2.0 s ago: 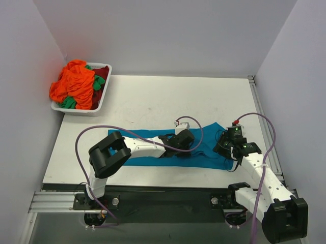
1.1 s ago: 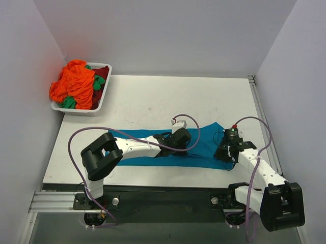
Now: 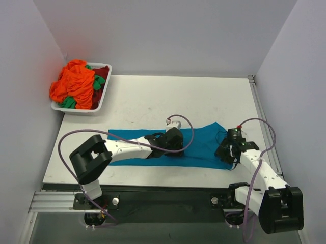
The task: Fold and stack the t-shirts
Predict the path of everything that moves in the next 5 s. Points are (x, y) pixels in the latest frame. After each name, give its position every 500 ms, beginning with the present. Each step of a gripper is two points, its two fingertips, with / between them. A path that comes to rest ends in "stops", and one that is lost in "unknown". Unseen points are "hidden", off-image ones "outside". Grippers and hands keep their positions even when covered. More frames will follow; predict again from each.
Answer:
teal t-shirt: (172, 147) (171, 147) (172, 145) (173, 147) (174, 145) (176, 140) (182, 127) (183, 124) stops
robot's left gripper: (176, 153)/(183, 153) (155, 150)/(156, 150) (162, 159)/(163, 159) (178, 153)/(184, 154) (155, 168)/(160, 170) (165, 170)/(169, 171) (182, 152)/(186, 152) (175, 148)/(181, 148) (160, 165)/(166, 166) (162, 169)/(168, 170) (164, 170)/(169, 170)
robot's right gripper: (216, 155)/(222, 159) (208, 150)/(212, 152) (202, 128)/(206, 130) (184, 104)/(193, 106) (184, 126)/(193, 128) (184, 119)/(192, 120) (183, 103)/(193, 106) (191, 104)/(202, 107) (200, 157)/(208, 161) (203, 166)/(209, 170) (205, 168)/(208, 171)

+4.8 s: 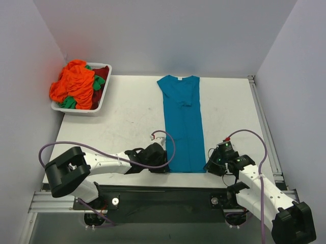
teal t-shirt: (183, 124) (183, 124) (182, 127) (179, 133) (178, 126) (178, 119) (178, 115) stops
robot's left gripper: (164, 170)/(169, 170) (167, 169)/(171, 169) (170, 176)/(170, 176) (159, 184)/(159, 184) (166, 165)/(166, 165) (169, 130)/(169, 130) (164, 121)/(164, 121) (164, 120)/(164, 120) (164, 116)/(164, 116) (157, 111)/(163, 107) (165, 110)/(165, 110)
robot's right gripper: (204, 168)/(209, 171) (205, 169)/(208, 170) (204, 171)/(205, 172) (199, 184)/(201, 184) (194, 159)/(196, 160) (195, 128)/(197, 128) (191, 116)/(193, 117) (195, 115)/(197, 116) (197, 116)/(198, 116) (195, 108)/(204, 113) (185, 110)/(189, 112)

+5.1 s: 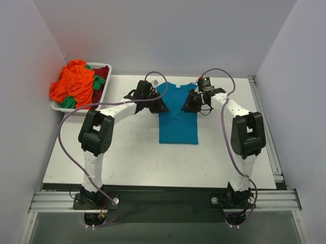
teal t-shirt: (178, 113) (176, 112) (175, 115) (170, 125) (168, 137) (169, 143) stops
robot's left gripper: (168, 111)/(168, 111) (167, 115)/(167, 115) (160, 120)/(160, 120) (155, 133)/(155, 133) (151, 144)/(151, 144) (145, 136)/(145, 136) (148, 134)/(148, 134) (150, 136)/(151, 136) stops
robot's right gripper: (182, 110)/(185, 111) (181, 111)/(183, 113) (180, 114)/(182, 115) (174, 123)/(176, 124) (170, 139)/(172, 139) (158, 107)/(162, 108) (153, 111)/(158, 111) (150, 109)/(156, 109) (150, 111)/(156, 110) (151, 113)/(153, 112) (156, 111)/(157, 111)

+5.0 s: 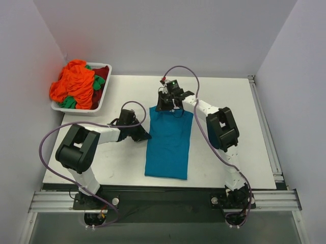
robot's left gripper: (151, 137)/(151, 137) (150, 137)/(150, 137) (150, 137)/(150, 137) (153, 128)/(153, 127) (158, 120)/(159, 120) (164, 121)/(164, 121) (156, 120)/(161, 117) (138, 161)/(145, 159) (140, 173)/(146, 172) (143, 173)/(146, 172) (150, 177)/(150, 177)
robot's right gripper: (156, 110)/(158, 110) (163, 111)/(165, 111) (166, 113)/(167, 113) (166, 112)/(171, 112) (174, 106)/(179, 107) (184, 130)/(189, 131) (189, 137)/(194, 139) (188, 171)/(195, 173) (179, 175)/(185, 178) (183, 178)/(186, 179) (188, 178)/(192, 180)

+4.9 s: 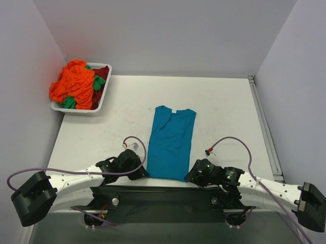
teal t-shirt: (171, 144) (171, 145) (171, 145) (173, 149) (174, 146) (175, 136) (175, 129) (175, 124) (175, 123) (178, 120) (179, 120)
robot's left gripper: (148, 176)/(148, 176) (150, 178)/(150, 178) (151, 178)/(151, 178) (151, 180)/(151, 180) (153, 171)/(153, 171) (158, 142)/(158, 142) (161, 110)/(161, 110) (159, 105)/(165, 100) (164, 102)/(165, 101) (165, 111)/(165, 111) (164, 109)/(164, 109)
robot's right gripper: (185, 178)/(189, 180) (189, 178)/(193, 180) (187, 179)/(190, 181) (193, 184)/(194, 185) (191, 175)/(192, 176) (196, 149)/(198, 150) (196, 116)/(197, 117) (193, 107)/(200, 112) (187, 104)/(193, 107) (191, 107)/(194, 111) (192, 103)/(197, 108)

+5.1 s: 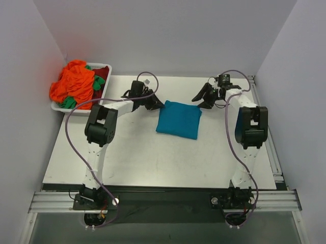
teal t-shirt: (179, 120) (178, 120) (179, 120) (179, 120) (178, 120) (178, 120) (193, 125) (221, 141) (241, 158) (245, 162) (245, 163)
robot's left gripper: (163, 106)/(164, 106) (172, 94)/(173, 93) (165, 100)/(167, 99) (170, 106)/(172, 105) (177, 129)/(177, 129) (177, 129)/(177, 129) (172, 123)/(172, 123) (166, 126)/(166, 126) (170, 131)/(170, 131) (169, 134)/(169, 134) (166, 132)/(168, 132)
robot's right gripper: (193, 101)/(198, 106) (189, 115)/(195, 119) (190, 122)/(195, 127) (198, 115)/(204, 120) (197, 119)/(204, 123) (195, 119)/(196, 120) (207, 126)/(209, 127) (237, 151)/(238, 153) (255, 173)/(255, 175) (252, 169)/(257, 188) (242, 140)/(255, 157)

